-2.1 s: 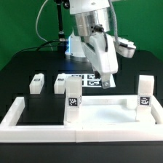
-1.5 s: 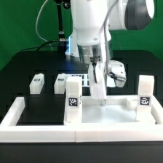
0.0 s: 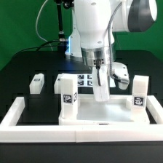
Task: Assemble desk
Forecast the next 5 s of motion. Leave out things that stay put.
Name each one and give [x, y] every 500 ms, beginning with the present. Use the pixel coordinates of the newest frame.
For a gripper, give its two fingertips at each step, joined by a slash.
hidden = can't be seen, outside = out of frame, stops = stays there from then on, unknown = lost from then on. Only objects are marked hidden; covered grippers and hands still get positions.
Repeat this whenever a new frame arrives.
white desk top with legs: [104, 108] [105, 106] [105, 105] [107, 104] [116, 105] [121, 104] [112, 103] [106, 103] [104, 104] [111, 105] [113, 106]
gripper: [105, 99]/[105, 100] [101, 99]/[101, 100] [88, 96]/[90, 97] [85, 96]/[87, 97] [93, 103]/[95, 103] [91, 104]/[93, 103] [83, 110]/[85, 109] [87, 115]/[89, 114] [93, 116]/[94, 115] [113, 120]/[113, 119] [113, 121]/[113, 120]

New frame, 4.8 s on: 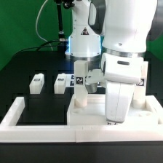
white desk top with legs: [112, 105] [114, 107] [114, 109] stops
gripper: [112, 120]/[112, 119] [118, 124]/[118, 123] [117, 127]/[117, 120] [117, 131]/[116, 116] [115, 131]/[115, 116] [84, 87]/[90, 74] [77, 87]/[94, 78] [19, 64]/[47, 61] [18, 63]/[48, 64] [27, 74]/[51, 77] [26, 77]/[46, 81]

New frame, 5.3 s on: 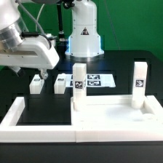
white desk leg: [60, 84] [60, 84] [60, 84] [60, 84] [60, 84] [61, 84] [63, 84] [63, 84] [63, 84] [64, 84] [65, 84]
gripper: [24, 74]/[43, 76] [27, 74]/[45, 76] [28, 73]/[44, 77] [37, 74]/[52, 78] [41, 76]/[57, 81] [45, 76]/[60, 83] [50, 77]/[65, 83] [49, 77]/[64, 83] [52, 77]/[67, 83] [55, 79]/[71, 85] [56, 82]/[71, 89]

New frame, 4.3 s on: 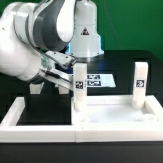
white desk leg: [63, 84] [65, 84] [66, 84] [67, 84] [67, 84] [68, 69] [76, 56] [88, 52] [100, 49] [113, 59] [132, 64]
gripper: [54, 78]/[70, 85] [56, 81]/[71, 88] [56, 83]/[70, 88] [60, 84]/[66, 87] [60, 84]/[66, 87] [55, 72]/[62, 74] [67, 50]/[75, 52] [83, 47]/[90, 49] [91, 39]/[100, 40] [110, 39]/[122, 39] [127, 44]/[140, 43]

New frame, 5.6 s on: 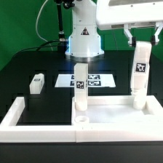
white desk leg: [141, 68] [152, 77] [153, 85] [154, 90] [155, 93] [156, 96] stops
gripper: [137, 45]/[151, 44] [149, 54]/outside [150, 62]/outside [152, 69]/outside [154, 71]/outside [154, 74]/outside [153, 74]/outside [145, 74]/outside [143, 74]/outside [136, 70]/outside [146, 70]/outside

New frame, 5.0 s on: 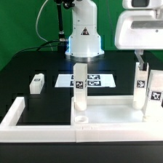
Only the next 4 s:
gripper: [146, 70]/outside [145, 81]/outside [152, 82]/outside [148, 82]/[160, 85] [150, 81]/[156, 84] [143, 81]/outside [140, 83]/outside [147, 84]/outside [149, 83]/[162, 86]

